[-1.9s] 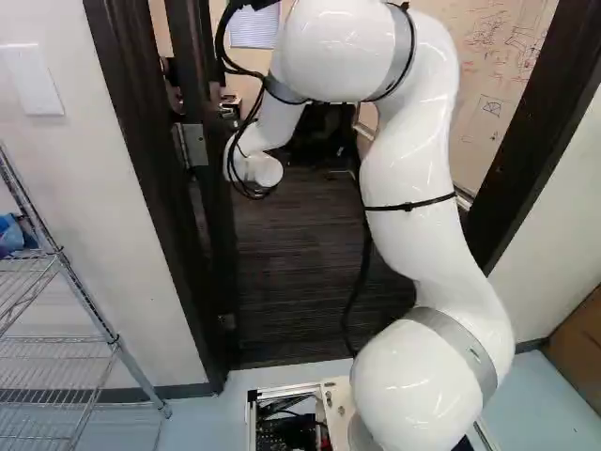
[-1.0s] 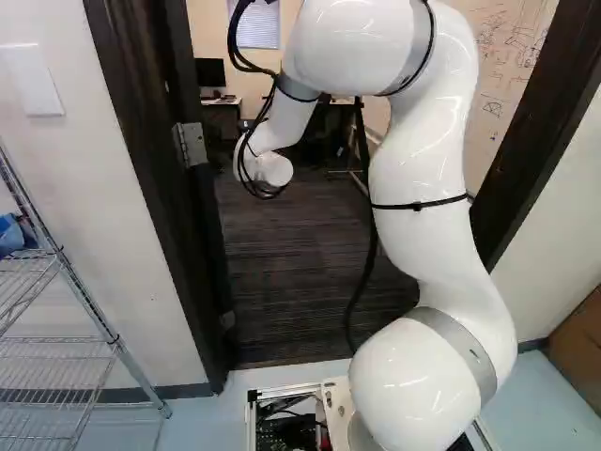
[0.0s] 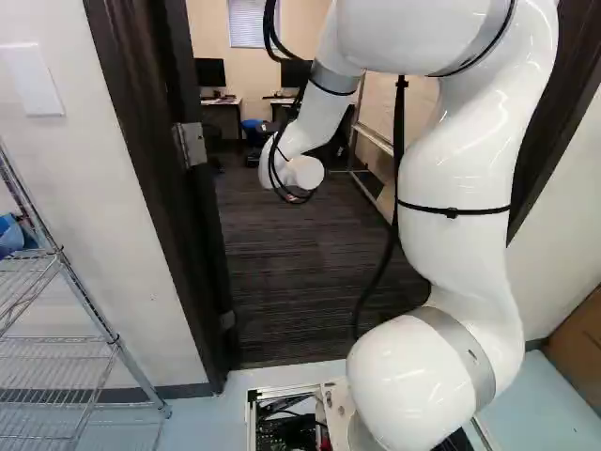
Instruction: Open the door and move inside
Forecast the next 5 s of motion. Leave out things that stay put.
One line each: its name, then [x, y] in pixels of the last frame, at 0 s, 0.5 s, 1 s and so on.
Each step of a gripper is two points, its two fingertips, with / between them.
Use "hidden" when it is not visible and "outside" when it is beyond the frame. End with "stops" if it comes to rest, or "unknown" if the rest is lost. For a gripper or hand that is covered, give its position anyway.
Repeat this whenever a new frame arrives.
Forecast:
robot's right gripper: [251, 159]/[284, 155] [264, 160]/[297, 156] [277, 160]/[311, 158] [291, 161]/[325, 159] [297, 162]/[332, 160] [299, 165]/[334, 164] [302, 174]/[339, 173] [307, 188]/[345, 187] [310, 200]/[350, 198] [311, 204]/[352, 202] [311, 204]/[352, 202]

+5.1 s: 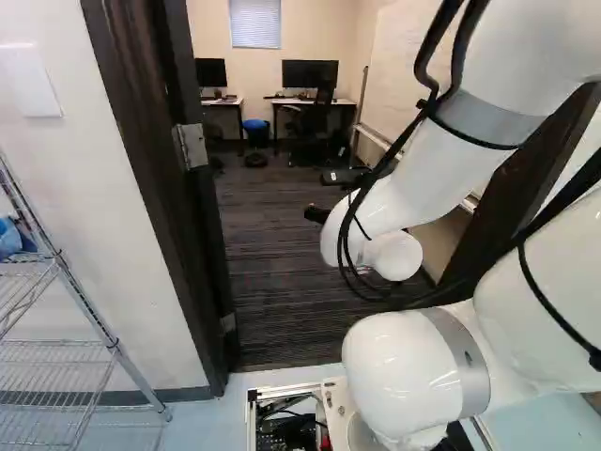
dark wooden door: [192, 163] [183, 168] [173, 172] [158, 180] [141, 189] [123, 200] [107, 211] [93, 226] [81, 241] [70, 256] [65, 268]

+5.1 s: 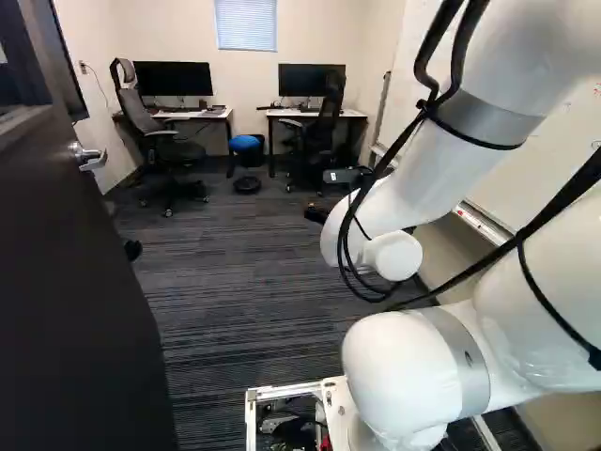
dark wooden door: [64, 271] [58, 292] [52, 321] [45, 358] [38, 396] hidden hidden hidden hidden hidden hidden

